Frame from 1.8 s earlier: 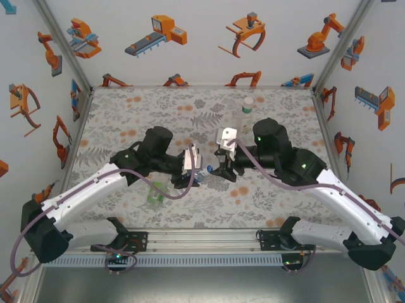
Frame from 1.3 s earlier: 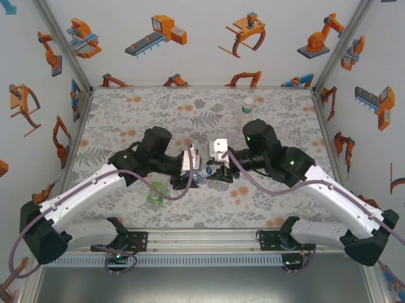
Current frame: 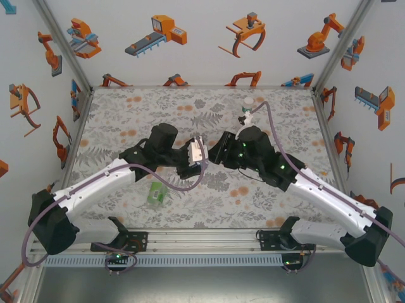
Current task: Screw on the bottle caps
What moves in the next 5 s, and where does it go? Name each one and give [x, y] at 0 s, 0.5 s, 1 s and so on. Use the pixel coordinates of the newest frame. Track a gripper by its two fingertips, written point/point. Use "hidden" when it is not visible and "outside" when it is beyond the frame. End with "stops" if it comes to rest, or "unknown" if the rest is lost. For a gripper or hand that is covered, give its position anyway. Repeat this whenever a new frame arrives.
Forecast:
clear bottle with blue label: [194, 167] [192, 171] [191, 175] [190, 177] [191, 172] [198, 167] [199, 167] [195, 173] [193, 176] [194, 174] [200, 167]
blue and white bottle cap: [209, 157] [209, 161] [208, 166] [207, 169] [206, 164] [212, 158] [214, 158] [212, 165] [210, 169] [210, 167] [214, 159]
robot's left gripper: [208, 155]/[209, 170] [208, 160]/[208, 175] [205, 167]/[204, 182] [205, 168]/[203, 183] [205, 163]/[205, 178] [211, 159]/[212, 173] [213, 154]/[214, 169] [210, 164]/[208, 179] [208, 168]/[206, 183] [208, 168]/[206, 183] [215, 153]/[215, 168]
robot's right gripper: [210, 143]/[219, 147] [210, 155]/[218, 141] [203, 172]/[203, 158] [200, 172]/[199, 160] [203, 155]/[204, 153] [220, 148]/[223, 151] [213, 141]/[223, 139] [207, 173]/[208, 158] [204, 174]/[203, 162] [203, 169]/[203, 161] [219, 143]/[225, 144]

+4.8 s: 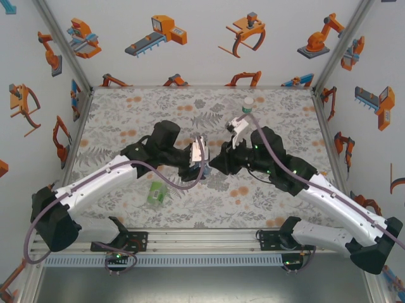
clear bottle with blue label: [197, 170] [204, 162] [201, 166] [195, 175] [192, 179] [196, 174] [200, 168] [203, 165] [201, 167] [192, 175] [192, 174]
blue and white bottle cap: [211, 163] [218, 153] [218, 157] [211, 168] [209, 172] [212, 167] [215, 162] [217, 157] [216, 159] [209, 168] [208, 168]
robot's left gripper: [212, 160]/[211, 174] [218, 152]/[219, 167] [215, 155]/[215, 170] [209, 167]/[207, 182] [208, 171]/[205, 186] [208, 172]/[205, 187] [212, 162]/[211, 177] [216, 158]/[215, 172] [214, 156]/[214, 171] [207, 167]/[205, 182] [206, 169]/[204, 184]
robot's right gripper: [210, 151]/[215, 147] [225, 142]/[231, 145] [217, 142]/[227, 139] [208, 174]/[209, 158] [205, 177]/[204, 164] [205, 175]/[204, 166] [210, 154]/[216, 150] [222, 146]/[227, 150] [213, 148]/[222, 141] [204, 174]/[203, 159] [201, 173]/[200, 163]

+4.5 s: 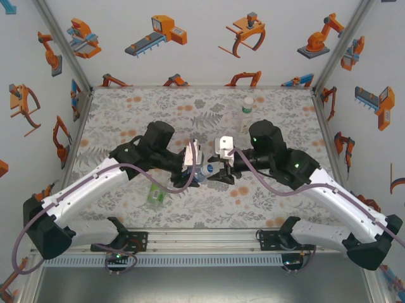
clear bottle with blue label: [192, 175] [192, 174] [192, 173] [200, 167] [199, 169] [194, 175] [190, 178] [193, 175] [199, 169] [200, 169] [192, 175]
blue and white bottle cap: [209, 168] [208, 168] [207, 167] [216, 158] [215, 162] [211, 168] [209, 171] [209, 168] [214, 163] [216, 163] [210, 169]
robot's left gripper: [207, 167]/[205, 182] [206, 169]/[204, 184] [208, 162]/[207, 177] [214, 155]/[214, 170] [213, 158]/[212, 172] [207, 168]/[204, 183] [206, 170]/[204, 185] [207, 166]/[205, 181] [213, 160]/[212, 175] [213, 159]/[212, 174] [208, 167]/[205, 182]
robot's right gripper: [204, 174]/[203, 159] [201, 173]/[200, 163] [204, 156]/[207, 150] [222, 143]/[227, 146] [210, 146]/[220, 139] [207, 175]/[206, 158] [204, 176]/[203, 164] [204, 160]/[207, 154] [220, 147]/[226, 150] [216, 144]/[227, 141] [203, 168]/[204, 152]

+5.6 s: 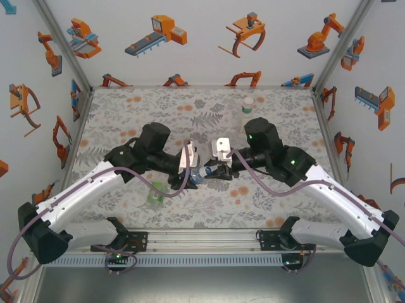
clear bottle with blue label: [189, 177] [193, 173] [198, 168] [199, 169] [196, 175] [193, 179] [195, 173] [198, 167] [200, 162] [201, 160] [204, 151]
blue and white bottle cap: [207, 170] [207, 169] [212, 162] [215, 163] [212, 169] [209, 174] [211, 167] [213, 160] [214, 156] [214, 154] [214, 144]
robot's left gripper: [205, 169]/[203, 184] [208, 164]/[207, 179] [214, 161]/[213, 176] [214, 160]/[213, 175] [210, 170]/[207, 184] [207, 174]/[204, 189] [207, 173]/[204, 188] [210, 159]/[211, 173] [211, 155]/[213, 169] [213, 153]/[214, 167] [207, 144]/[212, 168]
robot's right gripper: [201, 173]/[200, 164] [204, 156]/[208, 152] [217, 148]/[223, 151] [214, 141]/[223, 140] [207, 171]/[209, 156] [204, 178]/[203, 167] [203, 168]/[204, 162] [217, 147]/[222, 149] [215, 143]/[224, 147] [214, 143]/[220, 145] [214, 141]/[221, 143]

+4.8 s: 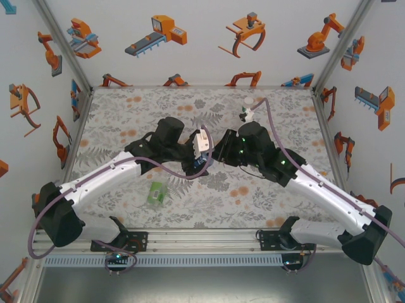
clear bottle with blue label: [202, 160] [207, 139] [215, 123] [223, 119] stops
blue and white bottle cap: [214, 153] [213, 130] [213, 116] hidden hidden [223, 112] [223, 112] [223, 112] [223, 112] hidden [223, 112]
clear bottle with green label: [157, 192] [157, 192] [157, 192] [157, 192] [157, 192] [157, 192] [157, 192] [157, 192] [158, 185] [157, 162] [153, 144]
robot's left gripper: [212, 149]/[215, 168] [190, 137]/[200, 160] [156, 134]/[176, 141] [139, 139]/[161, 136] [138, 144]/[158, 141] [143, 154]/[163, 150] [150, 173]/[169, 173] [153, 185]/[169, 186] [155, 183]/[166, 184] [154, 148]/[165, 150] [152, 132]/[161, 136]
robot's right gripper: [214, 142]/[220, 144] [212, 128]/[219, 129] [213, 106]/[221, 105] [221, 105]/[228, 104] [218, 105]/[230, 104] [221, 99]/[234, 99] [233, 112]/[246, 112] [236, 118]/[249, 118] [237, 119]/[248, 118] [220, 130]/[230, 130] [198, 151]/[207, 149]

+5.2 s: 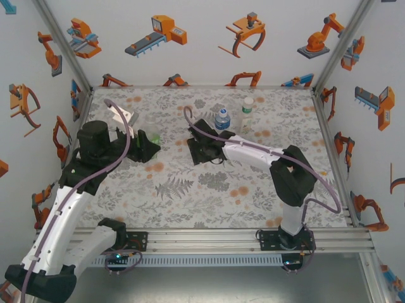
clear bottle with green label: [151, 140] [147, 141] [147, 142] [149, 144] [159, 145] [173, 146] [179, 147] stops
robot's left gripper: [148, 131]/[157, 136] [141, 137]/[152, 143] [141, 137]/[152, 143] [145, 139]/[155, 145] [158, 139]/[166, 147] [179, 139]/[184, 149] [181, 139]/[186, 150] stops
robot's right gripper: [192, 151]/[202, 148] [187, 152]/[197, 149] [190, 154]/[198, 152] [191, 155]/[198, 153] [205, 165]/[212, 163] [219, 181]/[228, 180] stops

